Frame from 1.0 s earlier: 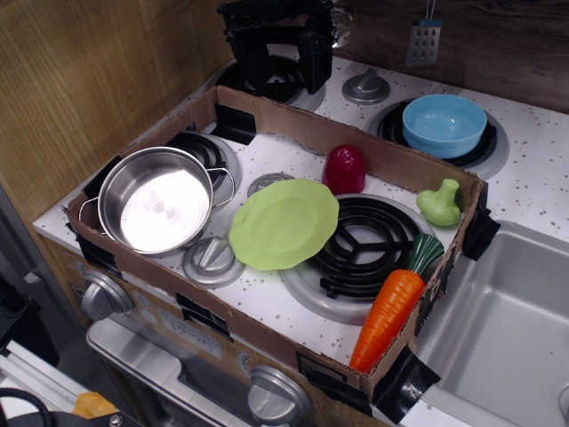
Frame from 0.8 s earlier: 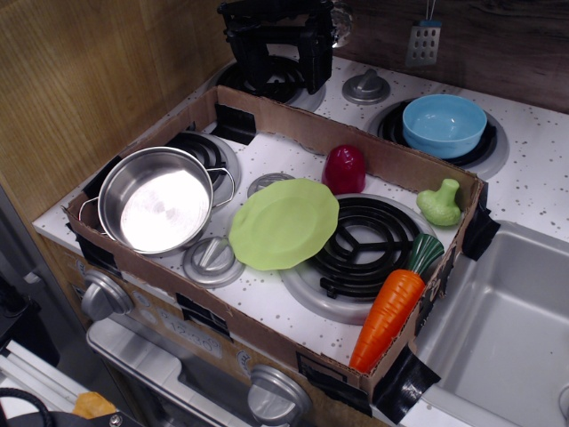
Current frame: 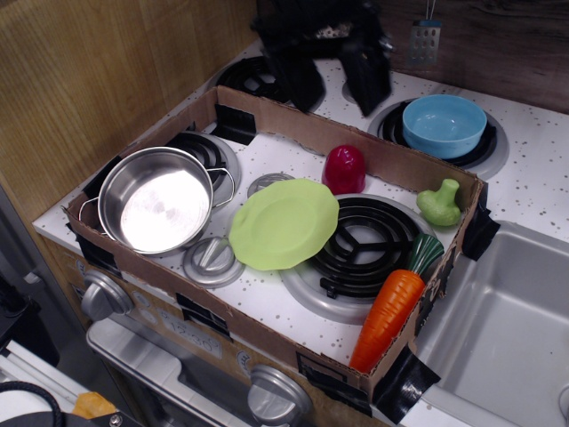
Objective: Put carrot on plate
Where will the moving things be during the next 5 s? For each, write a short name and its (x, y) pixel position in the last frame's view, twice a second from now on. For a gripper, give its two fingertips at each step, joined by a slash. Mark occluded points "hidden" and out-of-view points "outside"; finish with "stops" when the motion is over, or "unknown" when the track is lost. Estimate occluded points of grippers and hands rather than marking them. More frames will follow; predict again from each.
orange toy carrot: (394, 304) (394, 304) (394, 304) (403, 303) (402, 299) (387, 289) (354, 224) (315, 174) (321, 186) (306, 180) (281, 196)
black robot gripper: (307, 110)/(369, 114) (319, 211)/(382, 209) (338, 274)/(401, 269) (369, 285)/(430, 286) (383, 288)/(443, 296) (371, 279)/(431, 297) (342, 216)/(400, 241) (302, 168)/(356, 186) (304, 181)/(357, 194) (289, 177)/(341, 190) (273, 181)/(325, 191)

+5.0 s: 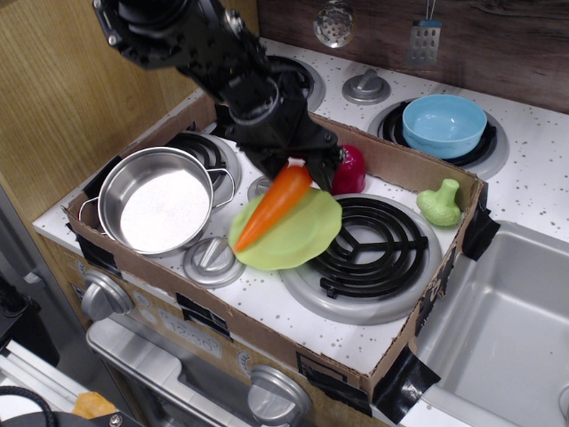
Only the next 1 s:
orange toy carrot: (281, 196) (264, 211) (258, 213)
black robot gripper: (273, 181)/(325, 191) (274, 183)/(331, 193) (290, 137)/(355, 152)

